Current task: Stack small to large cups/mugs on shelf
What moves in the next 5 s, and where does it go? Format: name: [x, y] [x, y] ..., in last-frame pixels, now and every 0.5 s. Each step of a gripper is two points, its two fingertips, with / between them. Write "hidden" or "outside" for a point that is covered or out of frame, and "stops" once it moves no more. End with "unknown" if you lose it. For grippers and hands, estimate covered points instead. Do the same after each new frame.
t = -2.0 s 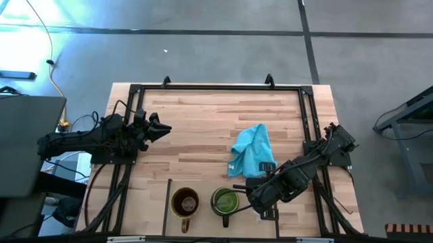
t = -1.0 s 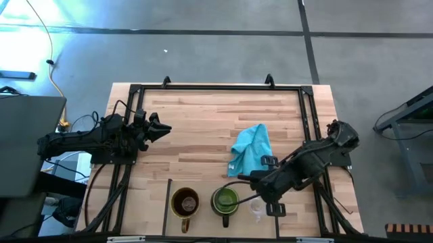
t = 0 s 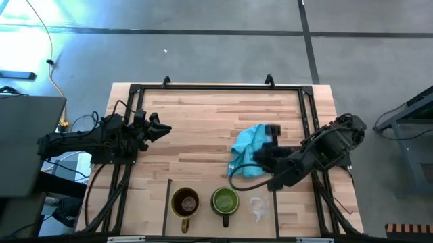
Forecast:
robot's left gripper: [171, 128]/[171, 131] [171, 128]/[171, 131] [171, 127]/[171, 129] [171, 124]/[170, 127] [171, 124]/[170, 127] [170, 123]/[169, 125] [171, 122]/[170, 125] [176, 123]/[175, 125] [173, 125]/[172, 128] [162, 125]/[160, 129] [150, 130]/[149, 134]
robot's right gripper: [251, 161]/[250, 157] [272, 116]/[273, 112] [302, 94]/[303, 90] [310, 107]/[310, 103] [333, 132]/[331, 129] [322, 147]/[320, 144] [308, 155]/[305, 153] [293, 149]/[291, 147] [282, 138]/[281, 136] [281, 135]/[280, 133] [287, 131]/[286, 129]

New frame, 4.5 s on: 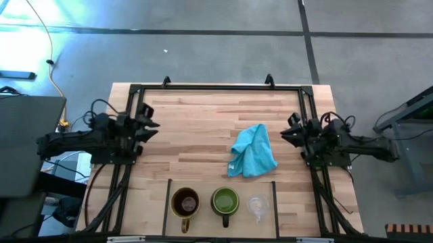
robot's left gripper: [162, 125]/[160, 129] [150, 130]/[149, 134] [149, 131]/[147, 136] [147, 131]/[146, 135] [151, 135]/[149, 139] [160, 143]/[158, 146] [159, 139]/[157, 143] [160, 143]/[159, 147] [167, 143]/[166, 146] [169, 145]/[168, 149] [169, 145]/[168, 149]
robot's right gripper: [281, 135]/[280, 133] [287, 131]/[286, 129] [289, 128]/[288, 125] [284, 129]/[283, 126] [280, 130]/[279, 128] [272, 134]/[272, 132] [271, 135]/[271, 133] [272, 134]/[271, 132] [272, 134]/[272, 132] [273, 132]/[273, 130] [274, 130]/[274, 128]

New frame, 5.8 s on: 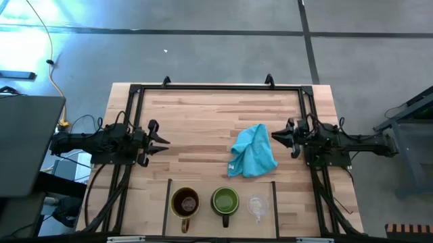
robot's right gripper: [271, 135]/[271, 133] [270, 141]/[270, 139] [270, 142]/[269, 140] [269, 143]/[269, 141] stops

